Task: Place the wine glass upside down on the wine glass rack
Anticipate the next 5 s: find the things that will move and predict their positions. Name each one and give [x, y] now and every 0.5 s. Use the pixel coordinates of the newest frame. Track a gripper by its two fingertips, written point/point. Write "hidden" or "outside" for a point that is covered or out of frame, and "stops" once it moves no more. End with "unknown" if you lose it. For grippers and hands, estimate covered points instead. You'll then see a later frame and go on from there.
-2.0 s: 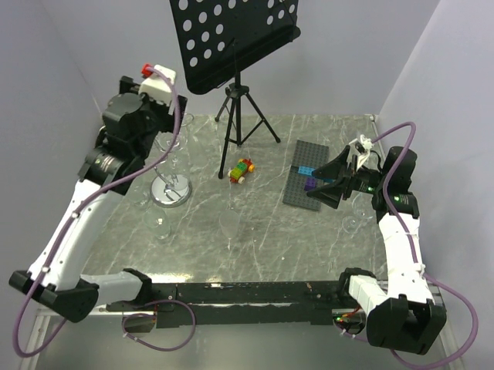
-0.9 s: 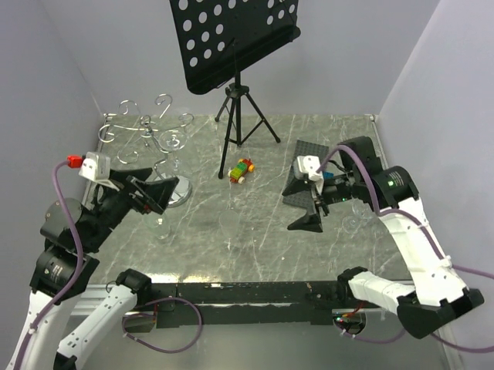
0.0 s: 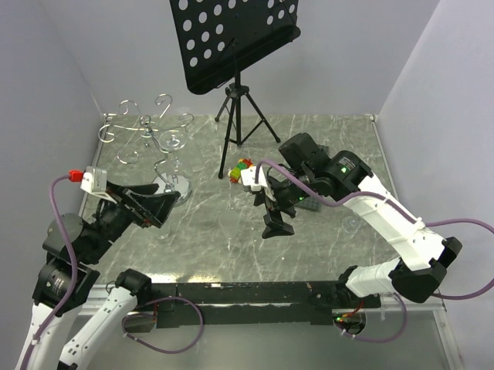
robot's left gripper: [158, 183]/[178, 189] [161, 185]/[181, 189] [162, 187]/[181, 193] [165, 191]/[183, 195] [167, 192]/[185, 196] [165, 196]/[184, 198] [164, 199]/[183, 200] [164, 201]/[184, 202] [163, 202]/[183, 203] [163, 203]/[183, 204] [169, 202]/[187, 206]
robot's right gripper: [262, 237]/[255, 206] [260, 234]/[254, 203] [254, 227]/[251, 197] [245, 218]/[248, 190] [242, 215]/[247, 188] [239, 213]/[245, 187] [232, 215]/[237, 188] [230, 219]/[233, 195] [231, 218]/[232, 205] [232, 212]/[232, 212] [236, 212]/[236, 212]

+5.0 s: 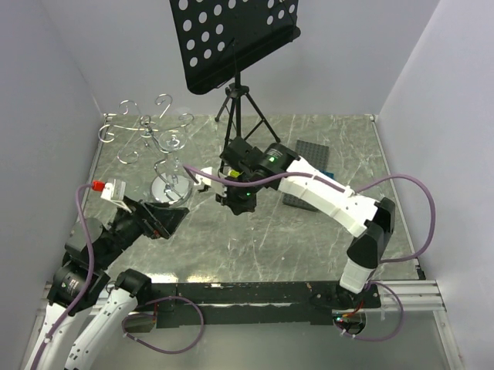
clear champagne flute: [234, 219] [266, 207] [293, 196] [293, 191] [291, 190] stops
robot's left gripper: [169, 202]/[187, 206] [182, 197]/[192, 208] [197, 190]/[205, 196] [214, 186]/[225, 191] [239, 187]/[258, 192] [242, 181]/[260, 188] [241, 183]/[260, 190] [244, 185]/[264, 191] [248, 188]/[268, 194] [236, 189]/[260, 193] [237, 185]/[251, 187]
robot's right gripper: [236, 212]/[236, 212] [263, 192]/[263, 192] [300, 184]/[300, 184] [311, 179]/[311, 179] [315, 183]/[315, 183] stops

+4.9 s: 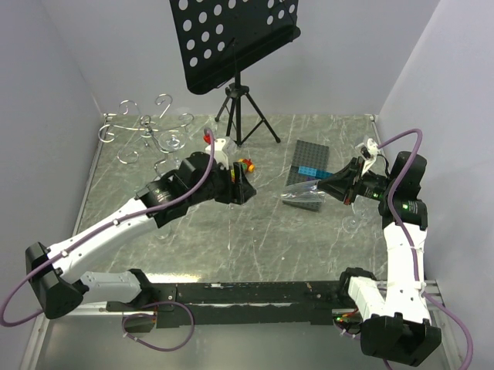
clear champagne flute: [289, 191] [289, 191] [289, 191] [288, 192] [281, 191] [264, 186] [243, 176] [222, 166] [204, 151] [191, 135] [180, 125]
robot's left gripper: [239, 187]/[255, 190] [240, 190]/[250, 191] [245, 194]/[253, 195] [252, 195]/[252, 195] [243, 190]/[243, 190] [220, 184]/[220, 184] [197, 179]/[197, 179] [171, 162]/[171, 162] [150, 145]/[150, 145] [134, 131]/[134, 131] [126, 118]/[126, 118]
robot's right gripper: [315, 183]/[315, 183] [315, 183]/[315, 183] [315, 183]/[315, 183] [315, 184]/[315, 184] [311, 194]/[318, 176] [310, 203]/[317, 179] stops

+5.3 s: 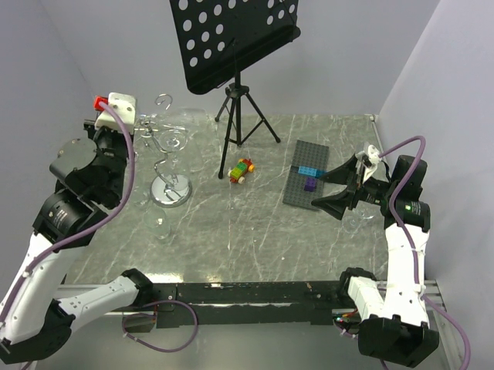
clear champagne flute: [173, 120] [162, 113] [154, 97] [152, 94] [159, 98] [167, 103] [175, 108] [181, 112] [186, 116] [190, 119] [186, 118]
robot's left gripper: [116, 116]/[116, 116] [105, 107]/[105, 107] [105, 90]/[105, 90] [103, 86]/[103, 86] [104, 93]/[104, 93] [114, 96]/[114, 96] [123, 92]/[123, 92] [135, 95]/[135, 95] [149, 95]/[149, 95] [156, 94]/[156, 94] [156, 91]/[156, 91]

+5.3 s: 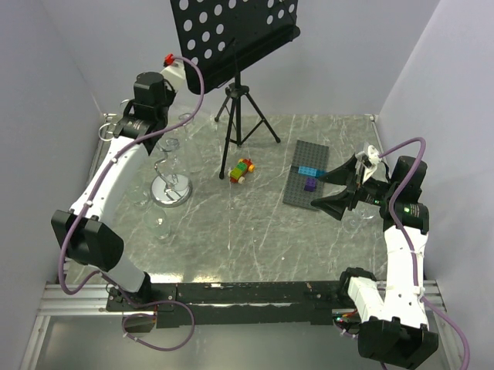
clear champagne flute: [183, 117] [178, 117] [167, 116] [161, 116] stops
robot's left gripper: [153, 93]/[153, 93] [147, 95]/[151, 96] [137, 92]/[153, 98] [124, 86]/[154, 93] [113, 102]/[152, 106] [125, 156]/[156, 165] [142, 184]/[166, 196] [157, 193]/[178, 206] [163, 198]/[182, 211] [164, 201]/[183, 214] [166, 202]/[184, 215]
robot's right gripper: [311, 201]/[318, 177] [311, 201]/[318, 178] [311, 201]/[318, 178] [311, 201]/[318, 177] [311, 203]/[319, 179] [313, 213]/[325, 188] [315, 220]/[332, 194] [319, 220]/[338, 196] [330, 208]/[353, 190] [342, 198]/[368, 184] [346, 197]/[372, 184]

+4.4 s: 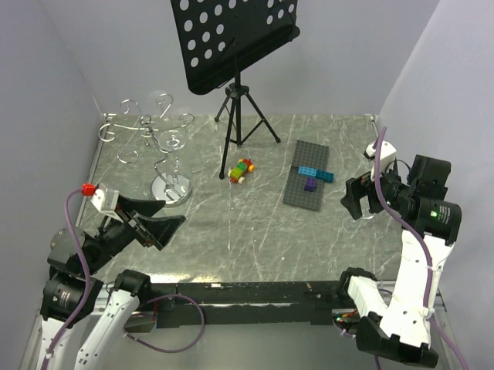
clear round wine glass: [360, 212] [360, 212] [360, 212] [360, 212] [360, 212] [360, 212] [360, 212] [360, 212] [362, 212] [359, 201] [340, 189]
robot's left gripper: [165, 200]/[183, 213] [166, 202]/[183, 215] [164, 199]/[184, 211] [158, 197]/[180, 207] [156, 197]/[179, 206] [135, 180]/[162, 186] [142, 178]/[168, 185] [142, 179]/[168, 186] [143, 179]/[168, 187] [146, 180]/[171, 189] [178, 174]/[191, 185]
robot's right gripper: [341, 199]/[368, 184] [345, 197]/[371, 184] [350, 191]/[376, 179] [350, 190]/[376, 178] [370, 191]/[397, 184] [370, 193]/[395, 187] [372, 194]/[393, 186] [374, 199]/[389, 194] [377, 198]/[381, 197] [380, 195]/[382, 194] [366, 174]/[368, 173]

